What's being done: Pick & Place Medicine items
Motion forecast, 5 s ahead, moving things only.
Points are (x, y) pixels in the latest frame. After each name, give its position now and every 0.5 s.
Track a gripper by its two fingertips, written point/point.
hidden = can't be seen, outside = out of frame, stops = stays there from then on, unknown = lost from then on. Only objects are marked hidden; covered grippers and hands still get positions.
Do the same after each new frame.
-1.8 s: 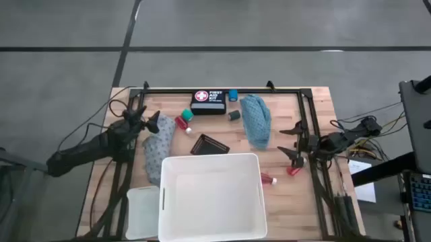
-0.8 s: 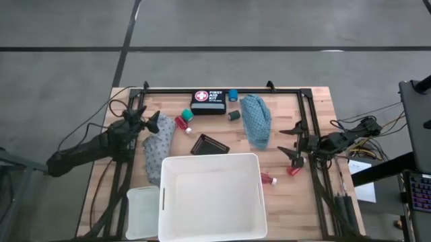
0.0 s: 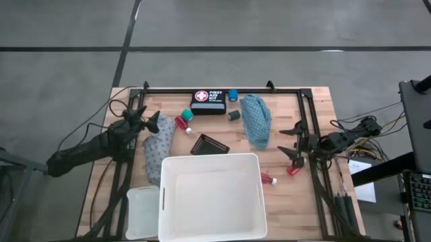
robot's right gripper: (278, 146)/(279, 132) (291, 135)/(292, 121) (286, 131)/(289, 118) (294, 103)/(305, 92) (318, 70)/(331, 57) (280, 73)/(294, 60) (256, 79)/(265, 69) (241, 93)/(246, 81) (243, 103)/(241, 91) (250, 111)/(245, 100) (246, 121)/(243, 110)

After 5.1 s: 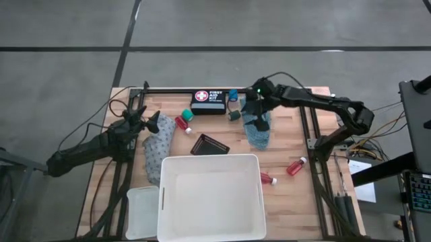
dark green bandage roll: (234, 116) (234, 116) (234, 116) (234, 116) (234, 116) (235, 116) hidden hidden hidden hidden (249, 106)
robot's right gripper: (244, 123)/(241, 112) (239, 124)/(237, 113) (234, 122)/(232, 110) (233, 123)/(232, 112) (233, 123)/(232, 112) (236, 130)/(235, 119) (234, 126)/(234, 115) (235, 127)/(235, 117) (235, 125)/(235, 119) (237, 121)/(238, 115) (244, 111)/(245, 104)

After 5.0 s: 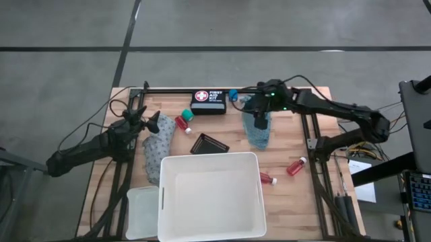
dark green bandage roll: (249, 106) (244, 110) (241, 108) (243, 106) (246, 103) (250, 97) (248, 98) (242, 108) (236, 118) (229, 130) (223, 140)
robot's right gripper: (244, 111)/(245, 104) (242, 112)/(243, 105) (237, 111)/(238, 104) (242, 108)/(242, 102) (245, 108)/(244, 102) (247, 98)/(248, 93) (246, 101)/(246, 96) (241, 110)/(240, 104) (232, 126)/(231, 120) (226, 136)/(224, 130) (221, 144)/(219, 138)

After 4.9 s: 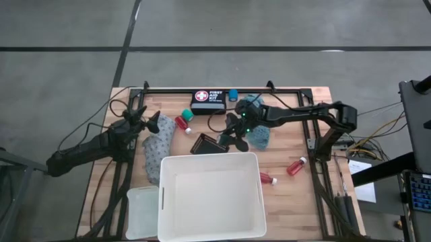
dark green bandage roll: (224, 140) (222, 141) (221, 142) (220, 143) (216, 141) (214, 143) (213, 144) (211, 146) (209, 147) stops
robot's right gripper: (221, 144)/(220, 138) (219, 145)/(218, 139) (218, 148)/(217, 142) (218, 148)/(216, 142) (214, 145)/(213, 139) (212, 147)/(211, 141) (209, 147)/(208, 141) (204, 153)/(202, 147) (202, 154)/(201, 149) (207, 158)/(205, 151) (207, 159)/(205, 149)

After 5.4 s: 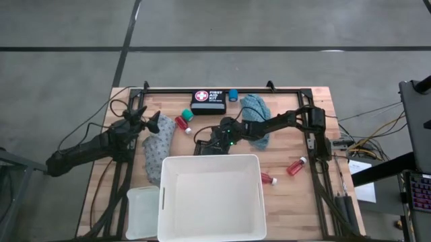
robot's right gripper: (207, 159)/(204, 148) (207, 158)/(204, 148) (207, 158)/(204, 148) (206, 153)/(203, 142) (209, 151)/(207, 139) (217, 146)/(216, 134) (231, 142)/(231, 129) (243, 131)/(244, 119) (245, 118)/(247, 106) (244, 100)/(247, 90) (246, 91)/(246, 82)

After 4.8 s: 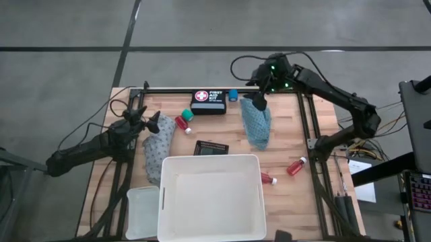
robot's right gripper: (244, 95)/(247, 85) (252, 83)/(252, 75) (252, 85)/(252, 76) (253, 89)/(251, 81) (247, 92)/(244, 84) (243, 92)/(240, 84) (242, 94)/(239, 86) (249, 89)/(247, 81) (254, 66)/(257, 58) (230, 63)/(235, 57) (222, 74)/(229, 72)

